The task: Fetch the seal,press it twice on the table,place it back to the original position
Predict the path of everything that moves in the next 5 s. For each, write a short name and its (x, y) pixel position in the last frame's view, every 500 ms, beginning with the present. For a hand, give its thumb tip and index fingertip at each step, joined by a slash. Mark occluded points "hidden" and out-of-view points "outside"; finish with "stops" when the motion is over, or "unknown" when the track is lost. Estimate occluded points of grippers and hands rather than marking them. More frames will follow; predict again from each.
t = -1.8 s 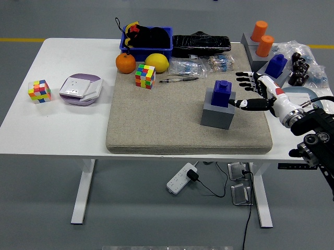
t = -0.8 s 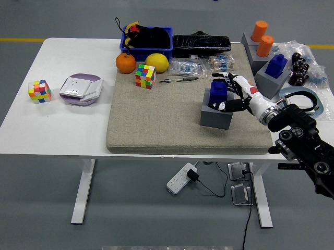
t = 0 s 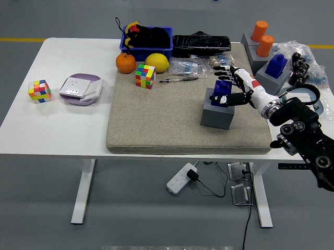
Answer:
blue block seal with round knob: (221, 94) (221, 94) (221, 94) (221, 93) (222, 91) (222, 82) (247, 72) (269, 78) (273, 96) (263, 109) (256, 117)
black and white robot hand: (210, 98)/(213, 68) (212, 98)/(215, 70) (214, 99)/(216, 74) (217, 98)/(216, 75) (219, 96)/(216, 76) (221, 85)/(216, 67) (245, 76)/(242, 56) (267, 81)/(266, 62) (271, 98)/(271, 81) (262, 111)/(260, 94) (255, 118)/(253, 102)

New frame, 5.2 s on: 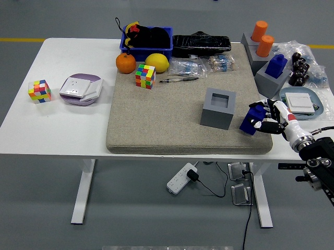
blue block seal with round knob: (253, 120) (248, 125) (247, 122) (255, 94) (238, 86) (228, 88) (222, 93) (220, 93) (220, 93) (217, 94) (216, 91)
black and white robot hand: (252, 121)/(249, 106) (246, 127)/(244, 111) (245, 123)/(242, 108) (253, 97)/(250, 80) (236, 90)/(232, 72) (225, 91)/(221, 75) (220, 95)/(216, 80) (217, 96)/(213, 81) (218, 96)/(213, 81) (215, 97)/(209, 82) (214, 95)/(207, 80)

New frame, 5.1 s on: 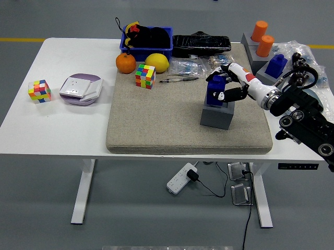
black and white robot hand: (214, 94)/(207, 80) (217, 94)/(210, 80) (218, 94)/(211, 81) (219, 97)/(211, 84) (217, 98)/(210, 84) (217, 97)/(210, 84) (214, 96)/(211, 76) (213, 96)/(212, 67) (221, 87)/(228, 55) (250, 73)/(264, 49) (285, 69)/(299, 52)

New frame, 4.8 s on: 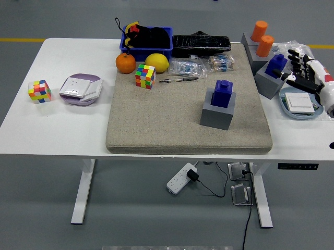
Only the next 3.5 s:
black and white robot hand: (273, 71)/(289, 51) (303, 67)/(315, 54) (319, 63)/(330, 54) (320, 60)/(330, 52) (318, 59)/(329, 49) (316, 63)/(328, 52) (318, 65)/(330, 54) (318, 66)/(331, 54)

